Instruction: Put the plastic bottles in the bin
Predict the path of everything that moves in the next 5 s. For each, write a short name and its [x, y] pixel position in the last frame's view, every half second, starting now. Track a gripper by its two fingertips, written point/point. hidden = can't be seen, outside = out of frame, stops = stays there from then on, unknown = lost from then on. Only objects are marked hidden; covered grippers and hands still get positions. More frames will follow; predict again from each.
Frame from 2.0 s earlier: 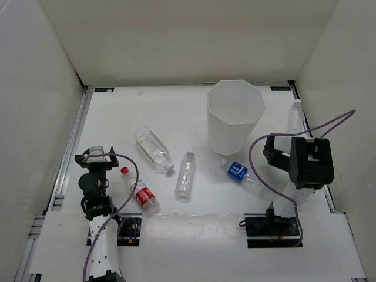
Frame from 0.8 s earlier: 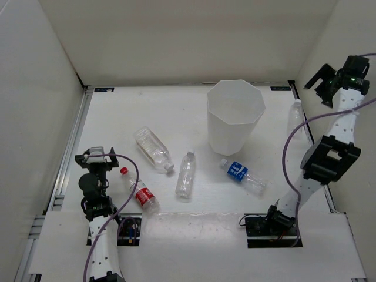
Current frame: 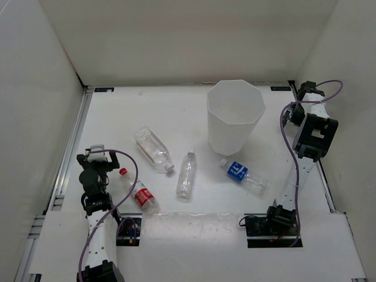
slim clear bottle with white cap: [295, 119] [304, 90] [301, 37] [255, 62] [234, 85] [236, 117] [237, 121] [237, 121] [237, 121] [237, 121] hidden
blue-label bottle: [243, 176] [243, 176] [243, 176] [243, 176] [243, 176] [243, 176] [243, 176] [243, 176] [232, 165] [212, 147] [214, 88]
robot's left gripper: [92, 152]/[113, 150] [90, 150]/[112, 148] [89, 146]/[111, 147] [87, 144]/[109, 146] [89, 149]/[111, 150] [89, 150]/[112, 151] [92, 150]/[113, 153] [96, 150]/[117, 154] [96, 151]/[117, 155] stops
robot's right gripper: [286, 128]/[298, 133] [281, 118]/[294, 123] [282, 53]/[299, 58] [226, 98]/[240, 99] [223, 108]/[238, 109] [224, 102]/[246, 101] [220, 146]/[240, 133] [233, 184]/[249, 170] [235, 185]/[248, 171] [210, 170]/[218, 162] [205, 89]/[220, 85]

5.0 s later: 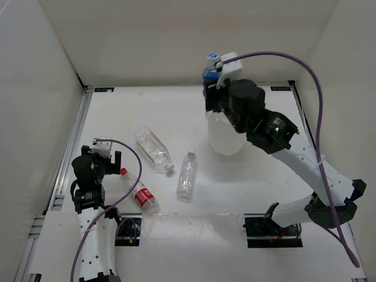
slim clear bottle with white cap: hidden hidden [237, 121] hidden hidden hidden hidden [243, 127] stops
blue-label bottle: [214, 88] [230, 102] [228, 114] [229, 115] [230, 117] [231, 119] [233, 116] stops
large square clear bottle: [154, 149] [154, 149] [154, 149] [154, 149] [154, 149] [155, 149] [158, 146] [161, 131] [173, 88] [243, 65] [244, 101]
robot's left gripper: [97, 153]/[118, 157] [97, 154]/[118, 157] [99, 156]/[119, 163] [116, 103]/[123, 124] [153, 131]/[141, 147] [160, 138]/[146, 150] [159, 136]/[150, 147] [160, 128]/[157, 144] [155, 72]/[166, 87] [233, 55]/[240, 78] [232, 101]/[239, 115]
robot's right gripper: [205, 90]/[219, 85] [239, 87]/[253, 88] [220, 97]/[244, 96] [222, 107]/[245, 103] [221, 119]/[244, 114] [221, 123]/[243, 117] [227, 108]/[250, 104] [256, 96]/[283, 97] [268, 107]/[292, 114] [273, 114]/[294, 126] [272, 114]/[294, 127]

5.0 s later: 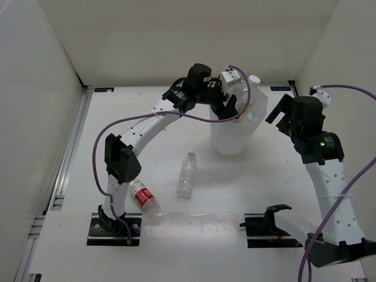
red-label bottle: [140, 192] [140, 192] [140, 192] [140, 192] [140, 192] [140, 192] hidden [159, 139] [187, 76] [222, 60] [228, 88]
robot's left gripper: [231, 101]/[239, 115] [223, 83]/[233, 102] [191, 72]/[206, 91] [130, 153]/[134, 174] [140, 174]/[130, 192] [146, 183]/[134, 200] [145, 184]/[141, 195] [159, 139]/[163, 149] [182, 53]/[191, 63] [232, 69]/[238, 79] [228, 93]/[237, 106]
robot's right gripper: [272, 114]/[294, 127] [272, 111]/[294, 123] [277, 104]/[301, 115] [263, 116]/[286, 124] [250, 122]/[274, 126] [250, 121]/[274, 126] [250, 121]/[274, 125] [251, 121]/[274, 126] [260, 117]/[284, 126] [262, 122]/[285, 131] [264, 122]/[287, 131]

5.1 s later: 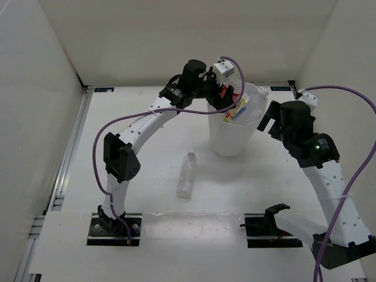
red-label bottle: [229, 93] [229, 93] [227, 94] [227, 94] [227, 94] [227, 94] [226, 95] [223, 96] stops
slim clear bottle with bluish neck ring: [187, 175] [187, 175] [187, 175] [185, 174] [178, 148] [182, 95] [214, 63] [237, 95] [236, 98] stops
robot's left gripper: [225, 91]/[236, 105] [189, 69]/[208, 86] [181, 148]/[199, 153] [180, 166]/[197, 170] [178, 161]/[187, 163] [168, 65]/[181, 66] [227, 67]/[237, 73] [231, 89]/[245, 103] [219, 65]/[237, 83] [114, 91]/[136, 98] [90, 156]/[111, 155]
robot's right gripper: [264, 122]/[287, 131] [263, 122]/[286, 131] [262, 124]/[286, 133] [266, 130]/[290, 138] [265, 127]/[289, 134] [265, 122]/[288, 130] [274, 122]/[297, 134] [276, 126]/[299, 138] [272, 127]/[295, 138] [286, 130]/[307, 143] [281, 146]/[300, 160]

